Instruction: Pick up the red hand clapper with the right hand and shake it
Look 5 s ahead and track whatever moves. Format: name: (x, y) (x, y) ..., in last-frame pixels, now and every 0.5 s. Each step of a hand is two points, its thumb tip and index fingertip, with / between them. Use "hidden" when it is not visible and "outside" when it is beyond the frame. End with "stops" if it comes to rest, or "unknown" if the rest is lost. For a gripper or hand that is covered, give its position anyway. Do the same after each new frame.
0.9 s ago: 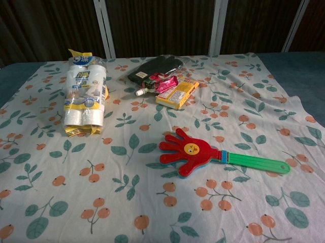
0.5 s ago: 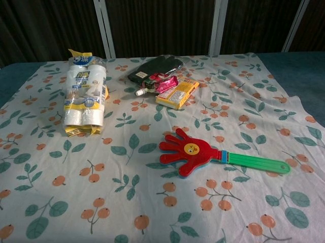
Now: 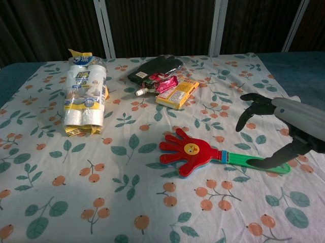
red hand clapper with green handle: (215, 155) (215, 155) (216, 155) (216, 156) (216, 156) (215, 156) (213, 149) (208, 144) (201, 137) (197, 73) (213, 26)
right robot hand: (248, 162)/(238, 130) (235, 166)/(230, 148) (236, 168)/(232, 152) (237, 168)/(233, 152) (236, 168)/(233, 153) (234, 168)/(231, 153) (231, 159)/(229, 144) (226, 152)/(225, 139) (218, 146)/(218, 134) (222, 95)/(220, 82) (236, 52)/(233, 38)

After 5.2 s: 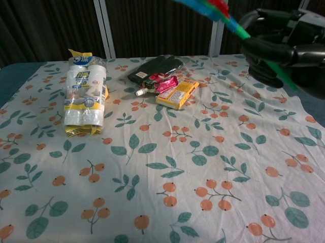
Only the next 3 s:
red hand clapper with green handle: (223, 19) (175, 94) hidden (179, 50) (178, 134) (178, 146) (178, 148)
right robot hand: (243, 44)/(239, 28) (213, 106)/(207, 89) outside (214, 71)/(211, 56) (203, 137)/(197, 118) (219, 149)/(200, 99) outside

